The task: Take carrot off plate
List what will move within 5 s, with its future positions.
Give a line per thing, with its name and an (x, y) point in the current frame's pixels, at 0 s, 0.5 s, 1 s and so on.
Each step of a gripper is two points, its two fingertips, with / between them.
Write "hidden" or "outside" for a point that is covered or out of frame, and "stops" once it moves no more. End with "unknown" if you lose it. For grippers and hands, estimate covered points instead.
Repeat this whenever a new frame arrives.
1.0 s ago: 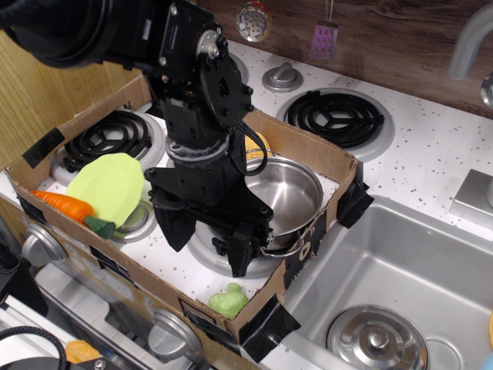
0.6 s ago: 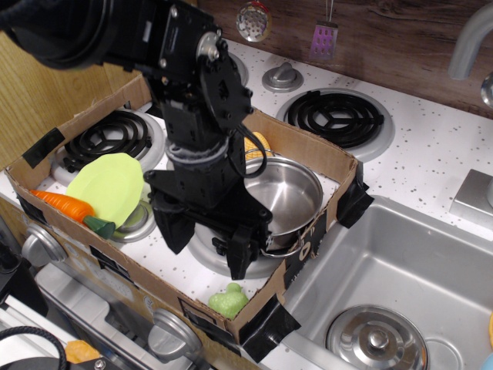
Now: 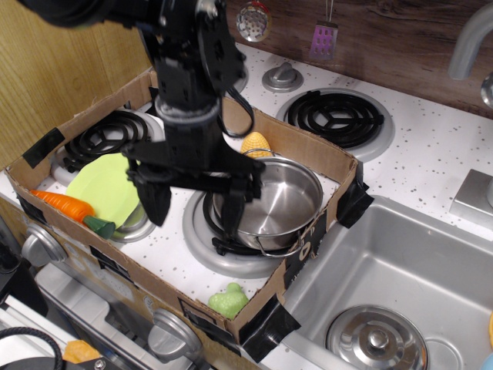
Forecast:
orange toy carrot: (73, 210) (73, 210) (73, 210) (74, 210) (79, 208) (79, 200) (83, 207) (110, 161) (160, 119) (173, 123) (182, 126)
black robot gripper: (158, 224)/(230, 234) (128, 206)/(192, 198) (98, 187)/(153, 162) (68, 197)/(120, 168) (59, 209)/(109, 179) (58, 211)/(103, 178) (63, 216)/(92, 194) (86, 169)/(118, 152) (136, 126)/(169, 110) (153, 125)/(186, 121) (166, 125)/(199, 129)

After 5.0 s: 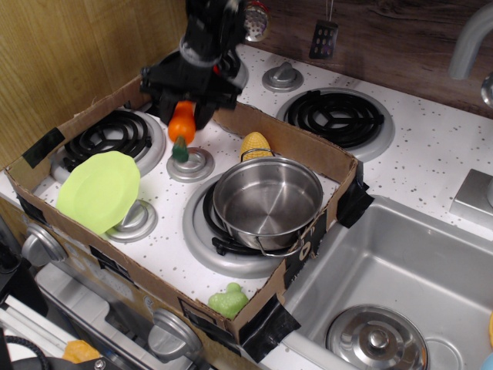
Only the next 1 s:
orange toy carrot: (182, 126) (173, 137) (163, 148)
black robot gripper: (166, 125)/(199, 129) (151, 129)/(193, 138) (136, 133)/(187, 146)

